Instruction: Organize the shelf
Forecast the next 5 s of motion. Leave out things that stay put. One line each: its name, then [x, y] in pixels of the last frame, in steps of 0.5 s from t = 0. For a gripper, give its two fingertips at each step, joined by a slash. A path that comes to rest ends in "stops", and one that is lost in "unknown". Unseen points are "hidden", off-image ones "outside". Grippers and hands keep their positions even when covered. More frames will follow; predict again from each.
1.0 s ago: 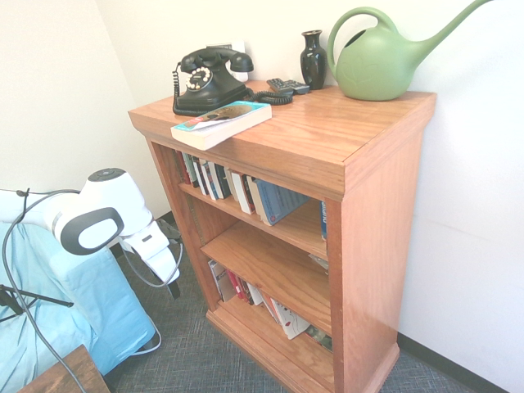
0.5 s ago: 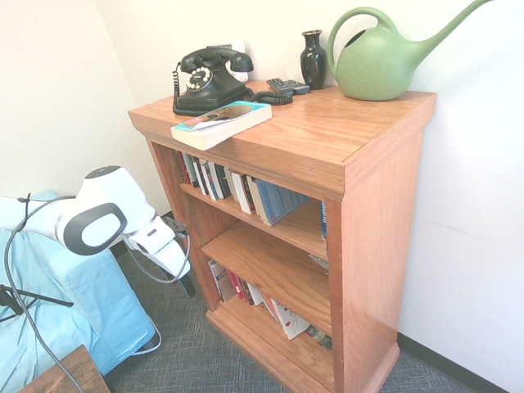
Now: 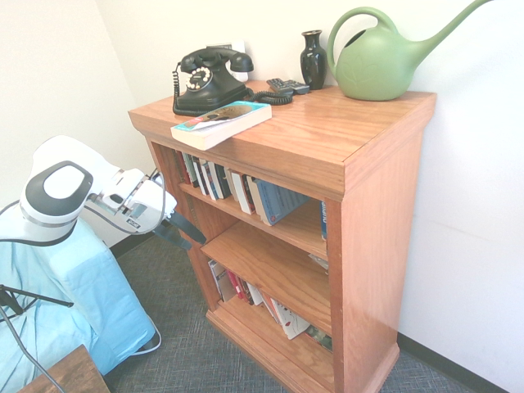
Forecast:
turquoise and gold paperback book: [222, 123] [222, 123] [222, 123] [222, 123] [222, 123] [222, 123] [222, 123] [222, 123] [222, 122] [218, 119] [200, 123]
gripper: [202, 242]/[188, 247] [187, 177]/[188, 200] [161, 151]/[172, 180] [161, 130]/[173, 161] [179, 116]/[188, 146] [193, 112]/[200, 142] [205, 112]/[212, 143] [207, 118]/[212, 140] [209, 123]/[211, 134] [208, 124]/[209, 130] [185, 132]/[186, 136]

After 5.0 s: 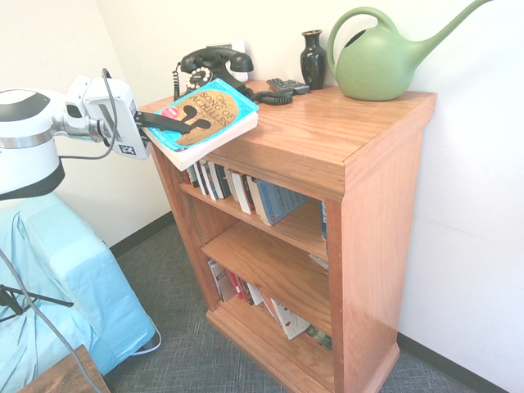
turquoise and gold paperback book: [200, 123] [196, 170] [199, 219] [223, 230] [245, 236] [258, 226] [263, 219] [269, 214] [274, 209] stops
gripper: [185, 132]/[186, 136] [178, 185]/[178, 187] [182, 233]/[181, 233] [206, 254]/[203, 254] [235, 245]/[232, 245] [248, 234]/[245, 233] [253, 228]/[250, 228] [260, 221]/[257, 220] [263, 213]/[260, 212] [269, 210]/[266, 209] [270, 210]/[265, 208]

